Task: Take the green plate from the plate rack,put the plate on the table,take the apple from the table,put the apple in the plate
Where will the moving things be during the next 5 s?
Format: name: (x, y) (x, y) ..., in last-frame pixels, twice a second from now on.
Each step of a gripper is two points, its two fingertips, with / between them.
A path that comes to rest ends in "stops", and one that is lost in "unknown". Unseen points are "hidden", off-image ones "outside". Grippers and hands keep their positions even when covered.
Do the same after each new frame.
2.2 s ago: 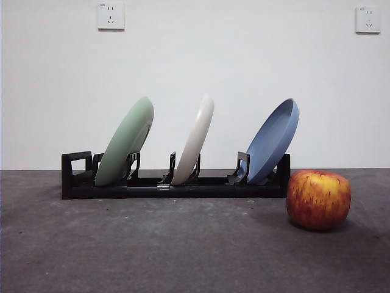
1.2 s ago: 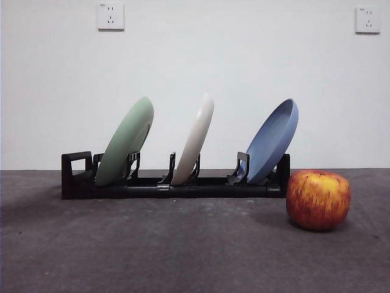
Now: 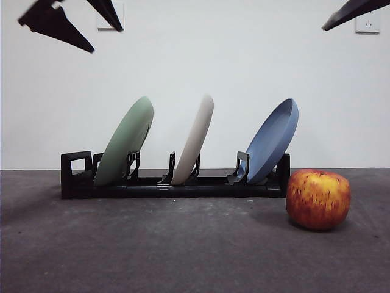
green plate: (125, 142) (125, 142) (125, 142) (129, 101) hidden hidden hidden (59, 83) (142, 163) (171, 215) (172, 220)
left gripper: (93, 52)/(121, 31) (130, 76)/(157, 65) (134, 102)/(153, 100) (141, 63)/(154, 69) outside outside outside (89, 61)/(86, 60) (188, 170)/(183, 160) (217, 236)/(207, 221) (211, 182)/(206, 163)
right gripper: (292, 0)/(323, 29) (294, 0)/(324, 28) (299, 0)/(330, 31) (301, 0)/(332, 32) (302, 0)/(333, 32) (303, 0)/(334, 32) (305, 0)/(336, 33) (306, 0)/(337, 34) (307, 0)/(340, 34) (308, 0)/(341, 35) (310, 4)/(349, 38)

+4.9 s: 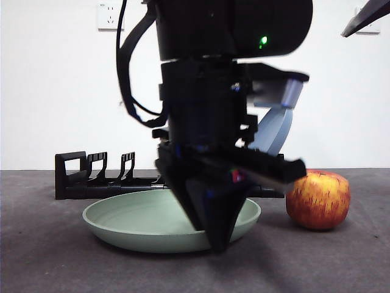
red-yellow apple: (318, 200) (318, 200) (318, 200) (318, 200) (312, 192) (295, 174) (186, 92) (176, 166) (177, 196) stops
left gripper: (219, 252)/(200, 230) (194, 12)/(222, 0) outside outside outside outside outside outside outside outside outside
right gripper: (309, 0)/(342, 36) (312, 15)/(367, 43) outside (317, 101)/(375, 114) (284, 139)/(344, 149) (270, 151)/(325, 155) (164, 72)/(216, 93) (150, 157)/(203, 154) (148, 189)/(205, 184) (142, 151)/(209, 156) (151, 53)/(215, 71)

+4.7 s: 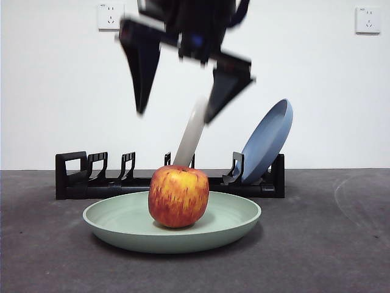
right gripper: (140, 115)/(206, 123) (160, 1)/(223, 27) outside outside outside outside outside outside outside outside outside

